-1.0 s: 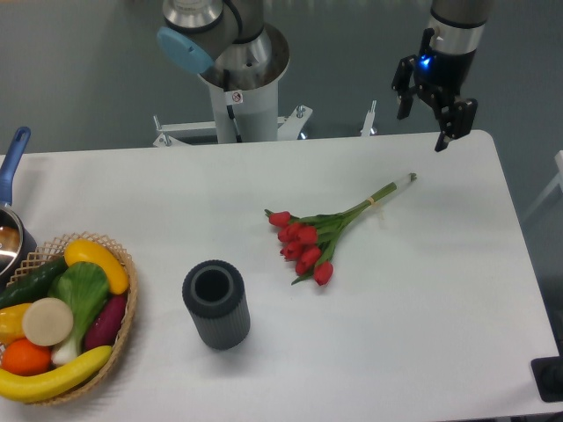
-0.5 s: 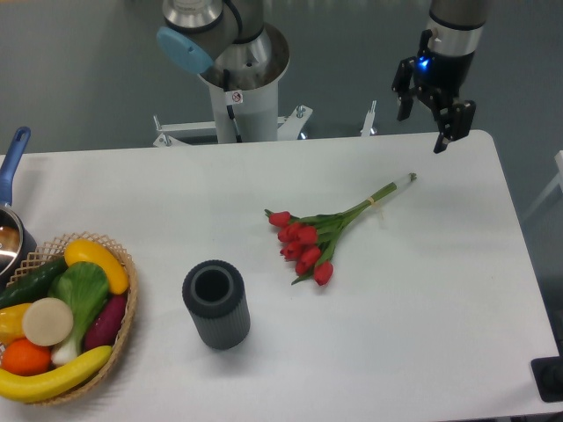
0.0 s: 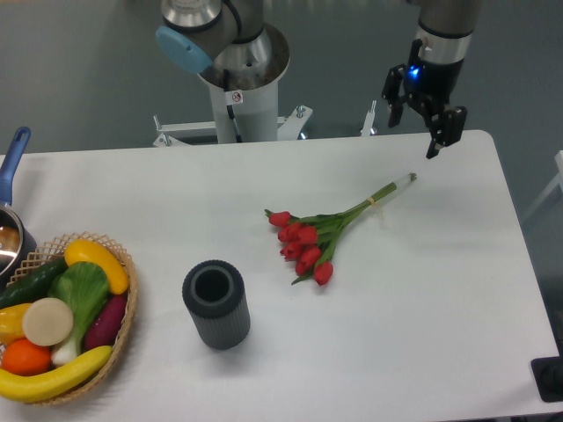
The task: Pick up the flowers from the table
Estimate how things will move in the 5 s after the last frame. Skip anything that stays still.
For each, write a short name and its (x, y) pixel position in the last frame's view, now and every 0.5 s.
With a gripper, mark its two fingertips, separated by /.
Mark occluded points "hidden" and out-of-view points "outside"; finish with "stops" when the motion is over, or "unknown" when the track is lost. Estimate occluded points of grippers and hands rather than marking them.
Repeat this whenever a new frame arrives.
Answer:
gripper: (430, 154)/(394, 126) (405, 177)/(369, 148) (390, 210)/(356, 182) (369, 231)/(336, 202) (366, 236)/(335, 206) (357, 240)/(328, 209) (353, 239)/(325, 208) (351, 238)/(327, 211) (350, 237)/(329, 216) (348, 235)/(332, 220) (347, 233)/(334, 222)

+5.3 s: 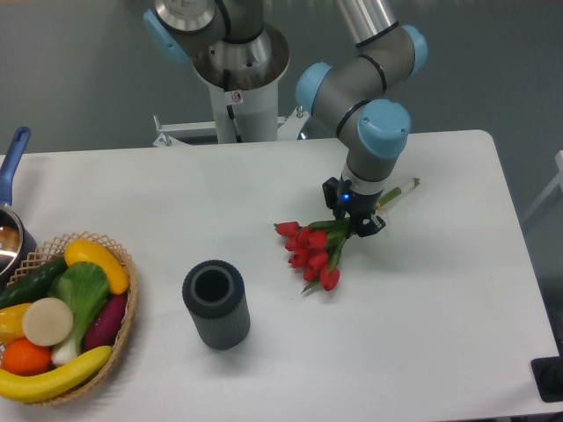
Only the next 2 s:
bunch of red tulips: (334, 236) (325, 242) (335, 209) (353, 192) (370, 174)
gripper: (351, 235)/(339, 224) (354, 234)/(339, 222) (358, 222)/(338, 212) (373, 208)/(350, 198) (377, 202)/(352, 192)

